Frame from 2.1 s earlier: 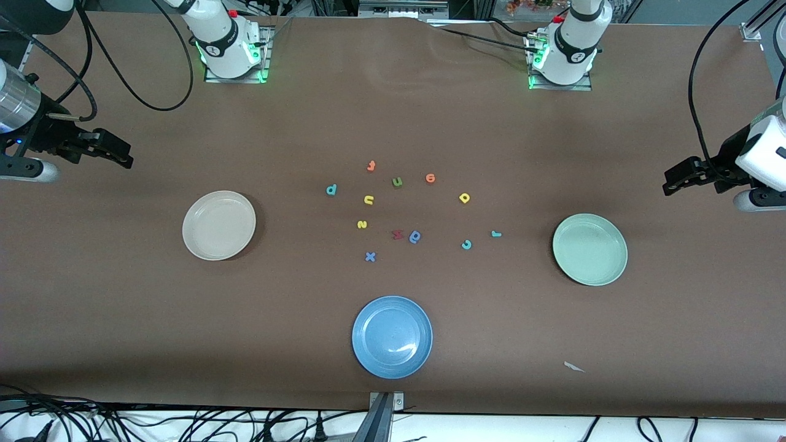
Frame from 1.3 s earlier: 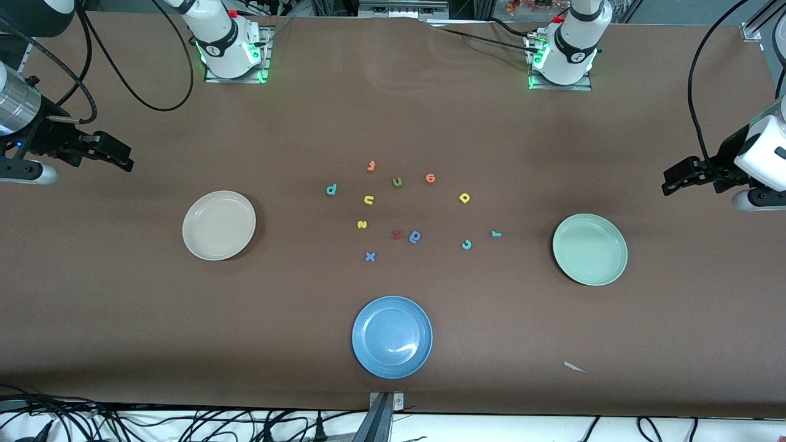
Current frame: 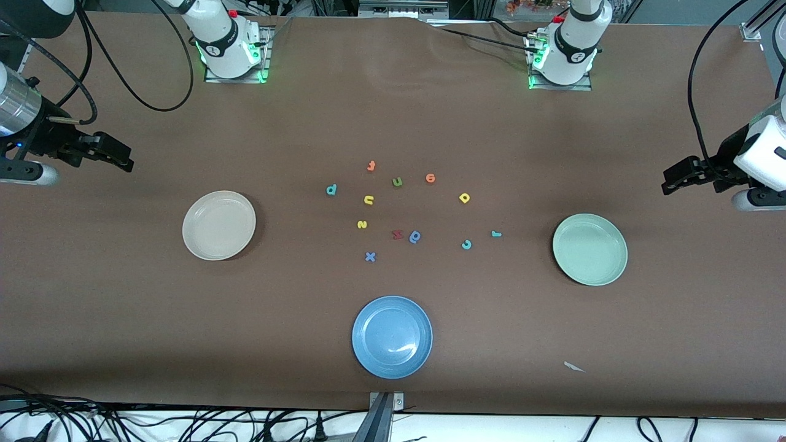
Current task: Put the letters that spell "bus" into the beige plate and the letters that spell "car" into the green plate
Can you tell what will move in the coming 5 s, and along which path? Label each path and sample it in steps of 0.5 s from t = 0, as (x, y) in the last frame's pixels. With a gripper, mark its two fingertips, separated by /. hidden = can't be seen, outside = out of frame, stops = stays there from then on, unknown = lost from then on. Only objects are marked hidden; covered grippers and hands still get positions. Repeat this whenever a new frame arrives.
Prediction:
robot's right gripper: (82, 163)/(129, 168) (83, 163)/(129, 168) (83, 163)/(129, 168) (83, 163)/(129, 168) (83, 163)/(129, 168) (83, 163)/(129, 168) (83, 163)/(129, 168) (85, 163)/(132, 167) (85, 163)/(132, 167) (85, 163)/(132, 167) (105, 162)/(151, 165)

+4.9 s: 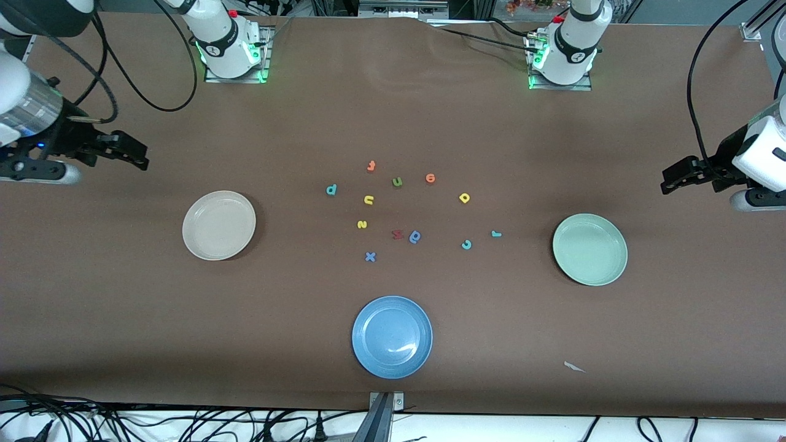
teal letter b: (332, 189) (332, 189) (332, 189) (332, 189) (332, 189) (332, 189) (332, 189) (331, 189) (289, 204) (237, 212) hidden
robot's left gripper: (664, 189)/(711, 187) (664, 189)/(710, 187) (641, 193)/(686, 191) (549, 219)/(586, 213) (471, 242)/(503, 231) (454, 253)/(483, 241) (445, 246)/(471, 236) (451, 247)/(471, 238) (455, 247)/(470, 241) (459, 246)/(467, 243) (481, 250)/(490, 246)
robot's right gripper: (96, 162)/(143, 166) (182, 170)/(223, 169) (268, 179)/(302, 187) (307, 181)/(333, 191) (320, 186)/(340, 193) (324, 185)/(341, 191) (325, 187)/(340, 192) (330, 189)/(338, 192) (286, 200)/(294, 203) (231, 209)/(241, 209) (225, 210)/(242, 211)

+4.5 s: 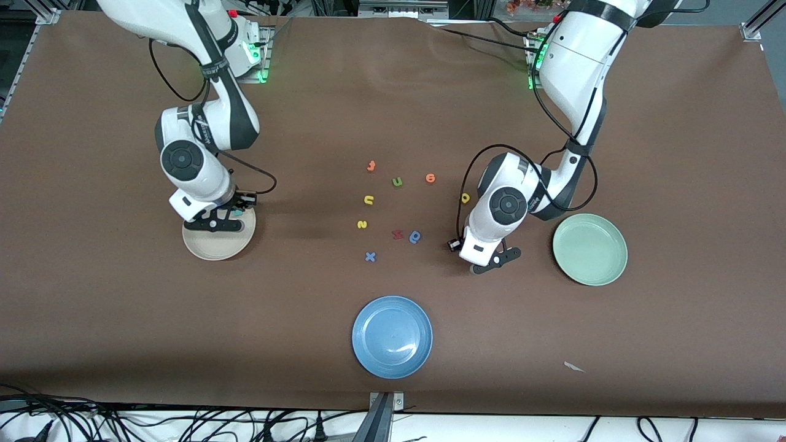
robot's left gripper: (459, 246)/(467, 243) (480, 250)/(488, 246) (559, 248)/(569, 246) (579, 246)/(589, 244) (574, 238)/(600, 235) (513, 225)/(544, 218) (457, 209)/(485, 198) (455, 206)/(480, 195) (453, 203)/(473, 194) (454, 202)/(469, 195) (456, 201)/(465, 197)
robot's right gripper: (232, 208)/(241, 209) (226, 210)/(242, 211) (241, 207)/(274, 211) (302, 212)/(329, 219) (343, 222)/(363, 227) (352, 223)/(372, 227) (357, 225)/(366, 227) (312, 226)/(321, 227) (234, 227)/(244, 226) (202, 226)/(215, 223) (211, 222)/(244, 219)

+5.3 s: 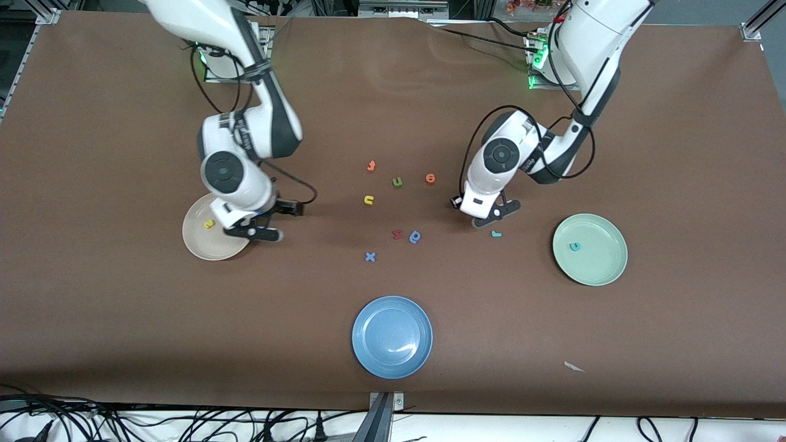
robot's left gripper: (464, 205)/(472, 201) (522, 225)/(532, 223) (585, 234)/(600, 235) (547, 246)/(580, 242) (494, 244)/(524, 238) (482, 231)/(510, 227) (482, 228)/(504, 225) (487, 231)/(507, 229) stops
robot's right gripper: (262, 208)/(294, 213) (335, 193)/(363, 202) (357, 202)/(374, 207) (359, 201)/(376, 206) (364, 202)/(372, 205) (331, 211)/(340, 213) (258, 231)/(268, 230) (220, 235)/(229, 233) (214, 239)/(243, 232) (210, 230)/(244, 222) (219, 219)/(256, 212)

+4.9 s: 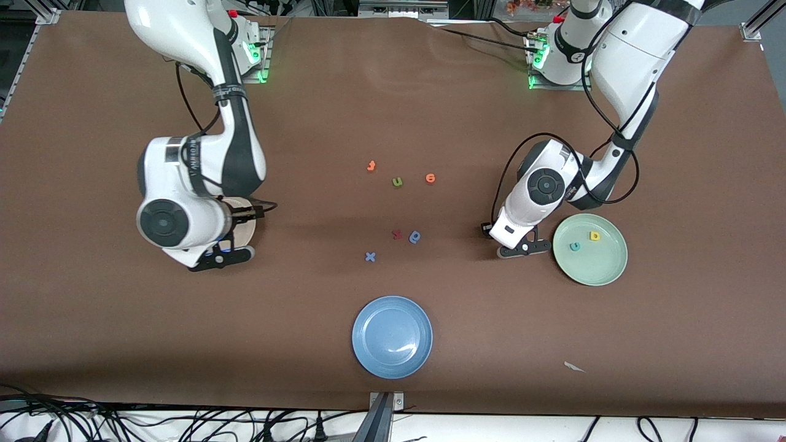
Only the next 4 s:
robot's left gripper: (491, 235)/(503, 233) (493, 235)/(502, 233) (529, 239)/(539, 238) (587, 244)/(605, 245) (608, 248)/(646, 246) (634, 245)/(673, 239) (690, 202)/(736, 199) (671, 187)/(720, 189) (676, 185)/(725, 185)
robot's right gripper: (215, 221)/(253, 214) (195, 219)/(234, 215) (115, 169)/(160, 169) (66, 156)/(116, 158) (73, 155)/(121, 157) (65, 154)/(114, 157) (68, 155)/(117, 158) (75, 161)/(124, 163) (73, 154)/(122, 156)

